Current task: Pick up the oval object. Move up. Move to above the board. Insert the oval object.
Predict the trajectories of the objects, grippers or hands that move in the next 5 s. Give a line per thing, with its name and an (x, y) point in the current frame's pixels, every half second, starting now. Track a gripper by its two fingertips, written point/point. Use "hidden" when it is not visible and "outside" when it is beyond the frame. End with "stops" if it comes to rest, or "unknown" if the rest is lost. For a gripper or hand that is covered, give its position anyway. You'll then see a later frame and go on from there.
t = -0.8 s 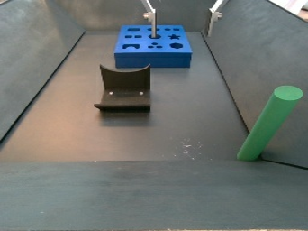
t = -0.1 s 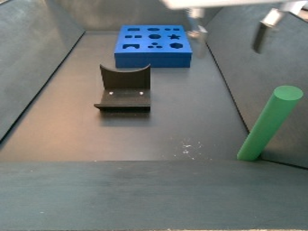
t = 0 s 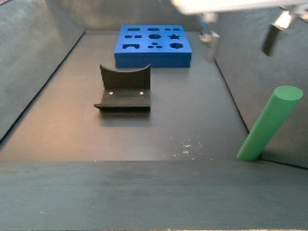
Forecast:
green oval peg: (269, 123) (269, 123) (269, 123) (268, 123) (267, 123) (266, 123) (265, 120) (272, 106) (267, 69) (262, 36) (239, 12)
gripper: (210, 58)/(260, 53) (253, 88)/(298, 73) (272, 122)/(298, 95) (268, 128)/(291, 101) (274, 120)/(285, 108) (273, 119)/(283, 108) (272, 120)/(283, 108) (283, 101)/(294, 90) (281, 59)/(293, 50) (290, 6)/outside outside

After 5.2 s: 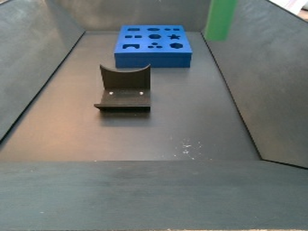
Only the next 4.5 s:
green oval peg: (224, 4) (202, 1) (184, 0) hidden hidden hidden (155, 3) (155, 7) (154, 10) (161, 12)
gripper: outside outside outside outside outside outside outside outside outside (157, 4)/(167, 3)

